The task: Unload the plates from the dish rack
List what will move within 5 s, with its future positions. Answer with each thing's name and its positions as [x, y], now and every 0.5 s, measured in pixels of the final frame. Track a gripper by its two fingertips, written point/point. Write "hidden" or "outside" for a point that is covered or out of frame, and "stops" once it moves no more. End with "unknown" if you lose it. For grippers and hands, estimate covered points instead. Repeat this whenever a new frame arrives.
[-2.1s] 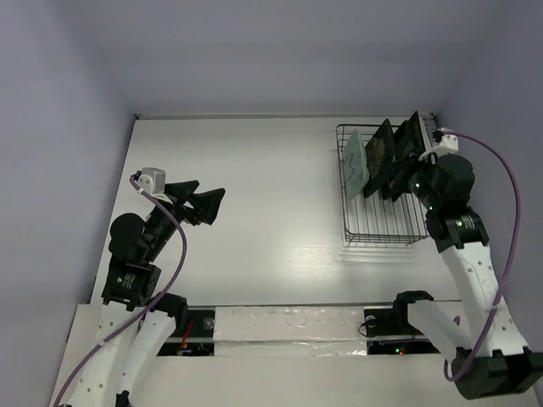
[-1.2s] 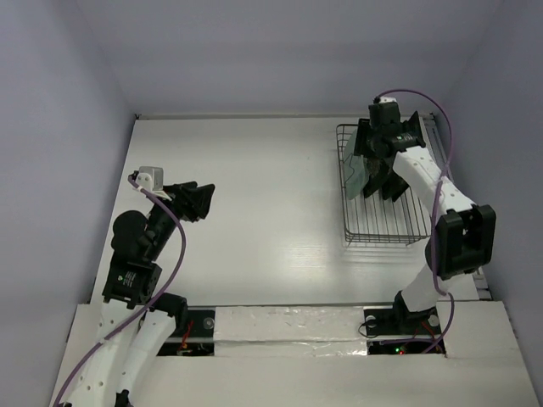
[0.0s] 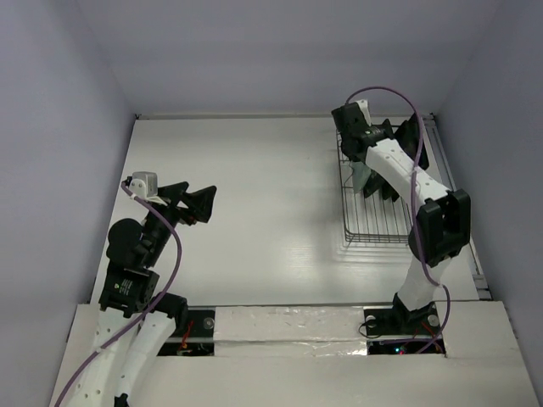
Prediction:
pale green rectangular plate: [359, 159] [310, 146] [221, 160] [203, 172] [205, 182] [214, 187] [215, 187] [214, 187] [208, 186] stops
right gripper: [350, 153]/[356, 148] [313, 145]/[318, 140] [232, 163]/[234, 159] [210, 177]/[215, 177] [206, 183]/[217, 186] [212, 184]/[228, 186] [222, 182]/[234, 183] [228, 192]/[234, 193] [222, 197]/[229, 198] [229, 191]/[241, 188] [317, 156]/[315, 141]

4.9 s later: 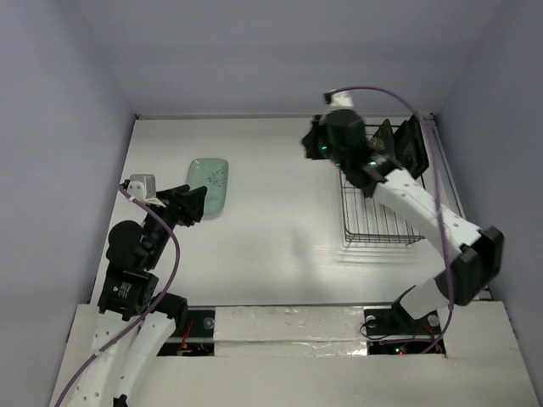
black floral square plate: [378, 158] [378, 158] [377, 159] [383, 155] [337, 165] [284, 186] [271, 203] [271, 210] stops
right gripper: [307, 157]/[303, 141] [376, 153]/[387, 142] [382, 151]/[389, 148] [390, 147]/[395, 144] [355, 161]/[359, 162] [312, 184]/[314, 188] [297, 199]/[302, 206] [290, 200]/[304, 216] [368, 152]/[380, 126] [395, 146]/[408, 144] [399, 147]/[409, 146]

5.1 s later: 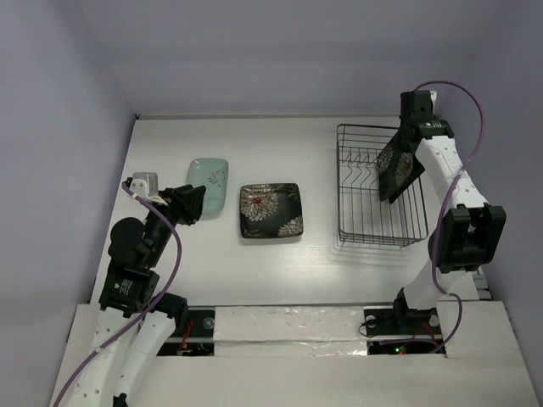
black floral square plate: [395, 162] [394, 162] [393, 157] [364, 149] [285, 173] [271, 198] [271, 206] [271, 210] stops
right gripper: [400, 147]/[409, 147] [398, 149]/[404, 147] [397, 147]/[402, 145] [377, 145]/[382, 146] [310, 171]/[315, 176] [294, 196]/[299, 201] [289, 204]/[301, 212] [292, 209]/[306, 215] [310, 196]/[319, 203] [349, 158]/[365, 167] [396, 136]/[418, 136]

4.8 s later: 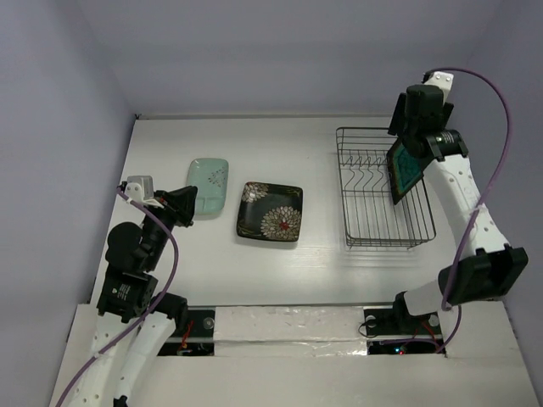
teal square plate with brown rim: [409, 160] [409, 160] [407, 160] [409, 158] [401, 140] [299, 170] [269, 181] [271, 200] [268, 205] [268, 209] [270, 209]
right gripper: [390, 133]/[417, 134] [404, 139]/[420, 140] [407, 145]/[415, 144] [409, 147]/[414, 146] [408, 143]/[413, 143] [320, 171]/[326, 178] [289, 184]/[296, 192] [291, 203]/[298, 209] [285, 206]/[296, 214] [279, 208]/[300, 220] [290, 207]/[305, 212]

